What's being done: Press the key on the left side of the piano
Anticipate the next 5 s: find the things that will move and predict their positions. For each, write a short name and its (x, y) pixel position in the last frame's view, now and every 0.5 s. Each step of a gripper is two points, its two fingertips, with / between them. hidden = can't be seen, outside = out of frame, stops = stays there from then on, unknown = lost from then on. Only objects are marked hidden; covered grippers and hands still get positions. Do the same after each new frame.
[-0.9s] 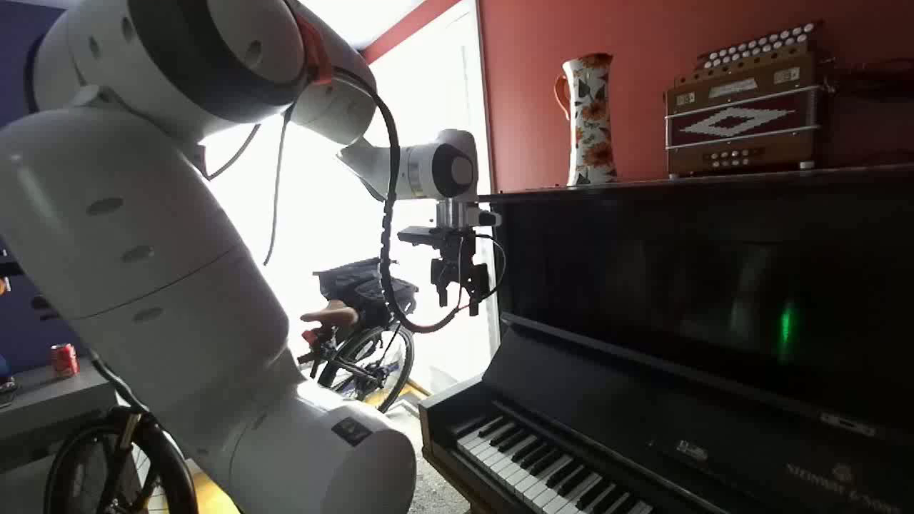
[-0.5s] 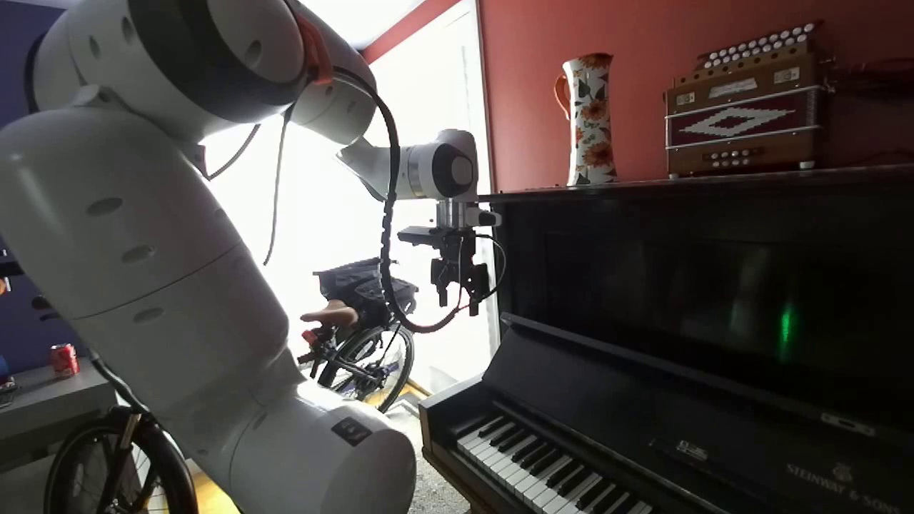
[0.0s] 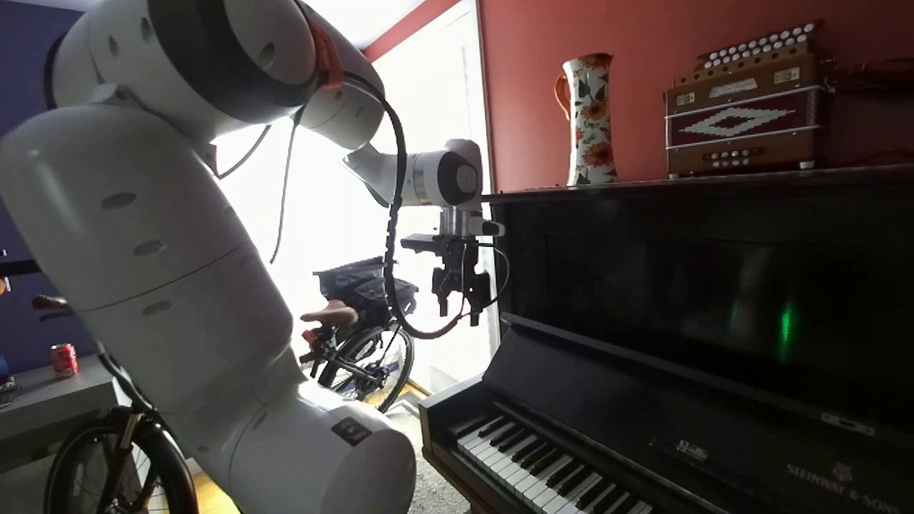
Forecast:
gripper: (477, 326)/(448, 318) (479, 413)/(448, 398) (488, 467)/(456, 447) (493, 469)/(461, 449) (502, 463)/(480, 451) (499, 468)/(497, 467) (507, 472)/(506, 472) stops

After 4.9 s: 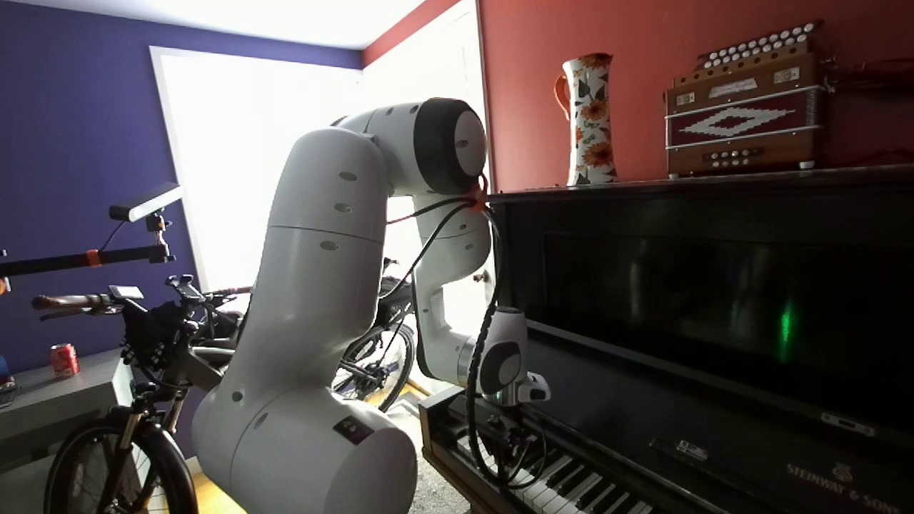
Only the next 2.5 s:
gripper: (505, 478)/(504, 478) (509, 469)/(508, 469) (514, 460)/(509, 457) (521, 450)/(496, 438) (521, 422)/(488, 408) (504, 381)/(473, 373)

